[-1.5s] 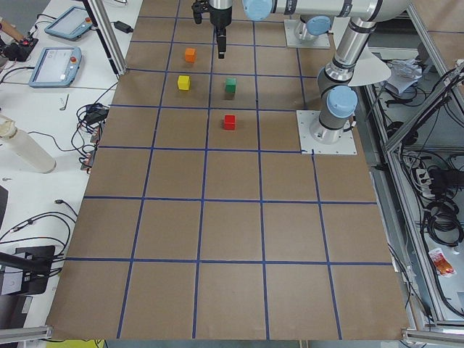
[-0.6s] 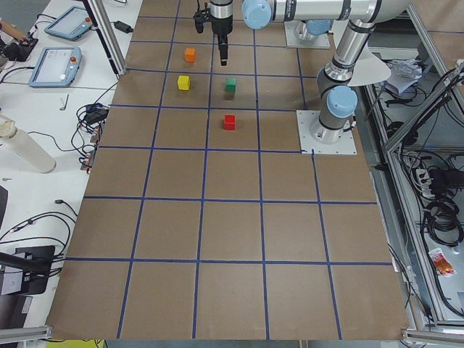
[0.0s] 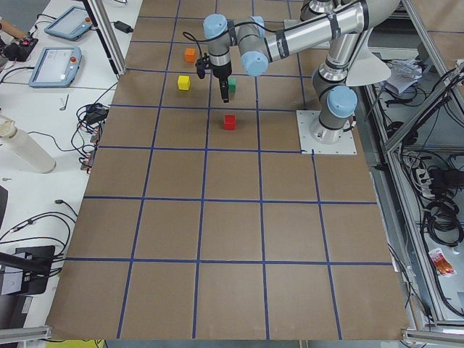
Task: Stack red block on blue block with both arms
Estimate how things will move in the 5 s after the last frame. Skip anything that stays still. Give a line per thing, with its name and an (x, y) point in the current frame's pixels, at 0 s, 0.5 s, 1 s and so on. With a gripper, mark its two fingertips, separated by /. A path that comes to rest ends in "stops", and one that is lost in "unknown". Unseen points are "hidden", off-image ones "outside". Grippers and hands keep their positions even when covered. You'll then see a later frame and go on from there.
red block: (229, 122) (229, 122) (228, 123) (222, 111) (212, 87) (208, 75) (208, 72) stops
robot's left gripper: (227, 101)/(226, 87) (231, 125)/(231, 111) (233, 131)/(232, 118) (226, 124)/(225, 116) (214, 96)/(213, 88) (210, 71)/(208, 63) (212, 73)/(211, 66) (208, 73)/(205, 61) (205, 75)/(206, 62) (216, 63)/(215, 49) (220, 59)/(217, 45)
robot's right gripper: outside outside outside outside outside outside outside outside outside (216, 2)/outside (209, 21)/(208, 10)

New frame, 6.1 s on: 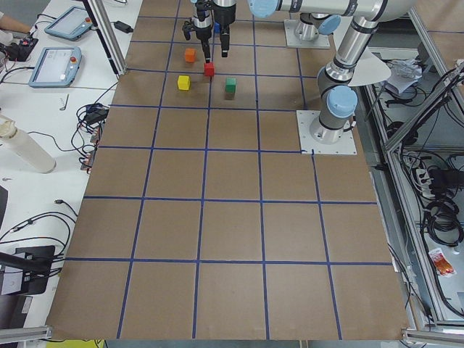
red block: (209, 69) (209, 69) (209, 69) (210, 61) (211, 44) (212, 26) (212, 8) hidden hidden hidden hidden
robot's right gripper: (209, 65)/(207, 55) (209, 71)/(208, 61) (211, 74)/(209, 64) (211, 73)/(210, 67) (211, 56)/(211, 50) (213, 24)/(213, 19) (212, 8)/(212, 3) (214, 14)/(214, 9) (218, 18)/(217, 13) (219, 20)/(218, 15) (221, 21)/(220, 16)

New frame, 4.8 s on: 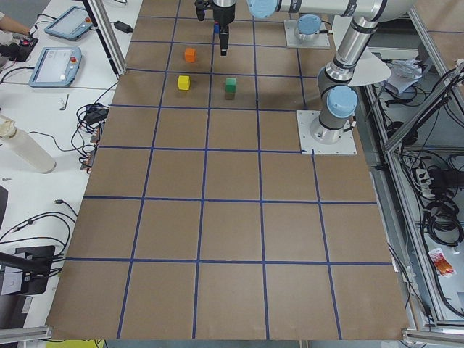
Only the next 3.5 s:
robot's right gripper: (220, 20)/(219, 16) (222, 22)/(221, 17) (221, 21)/(220, 15) (220, 15)/(219, 7) outside outside outside (227, 1)/outside

